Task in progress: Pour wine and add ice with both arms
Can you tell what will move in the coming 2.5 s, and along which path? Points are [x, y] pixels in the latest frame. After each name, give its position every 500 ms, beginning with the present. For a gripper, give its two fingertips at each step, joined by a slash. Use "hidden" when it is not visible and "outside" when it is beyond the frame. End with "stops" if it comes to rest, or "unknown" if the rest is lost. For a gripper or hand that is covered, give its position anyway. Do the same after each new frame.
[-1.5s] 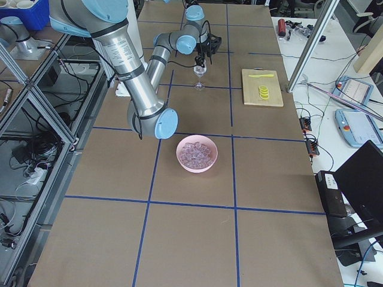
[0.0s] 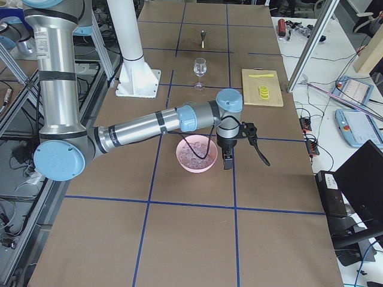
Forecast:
robot's right gripper: [224, 151]/[226, 168] [222, 152]/[224, 170] [218, 158]/[218, 177] [217, 161]/[219, 180] stops

